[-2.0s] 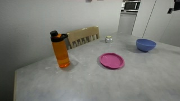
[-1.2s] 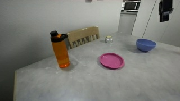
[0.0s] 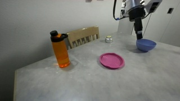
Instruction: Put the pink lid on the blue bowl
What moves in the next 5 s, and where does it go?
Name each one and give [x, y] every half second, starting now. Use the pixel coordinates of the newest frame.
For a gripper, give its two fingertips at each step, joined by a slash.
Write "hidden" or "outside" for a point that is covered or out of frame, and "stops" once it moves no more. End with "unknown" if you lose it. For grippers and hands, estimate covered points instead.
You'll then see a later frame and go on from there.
pink lid: [112, 61] [112, 61] [112, 61] [112, 61] [112, 61] [112, 61] [112, 60] [110, 58] [109, 56] [113, 53] [124, 50]
gripper: [139, 40]/[140, 39] [130, 49]/[125, 50] [123, 49]/[114, 51] [125, 51]/[117, 54] [125, 51]/[116, 54] [120, 55]/[115, 58] [118, 54]/[115, 55] [116, 54]/[116, 54] [114, 52]/[114, 53] [117, 48]/[117, 48] [127, 43]/[127, 43]

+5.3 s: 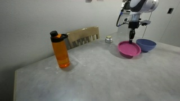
pink lid: [129, 49] [138, 48] [141, 44] [143, 43] [146, 42] [147, 41] [147, 40] [147, 41] stops
gripper: [131, 43]/[131, 43] [136, 43]/[137, 43] [140, 38]/[141, 38] [147, 37]/[148, 37] [149, 38]/[149, 38] [148, 37]/[148, 37] [150, 36]/[150, 36] [150, 39]/[150, 39] [149, 40]/[149, 40] [147, 40]/[147, 39] [149, 34]/[146, 34]

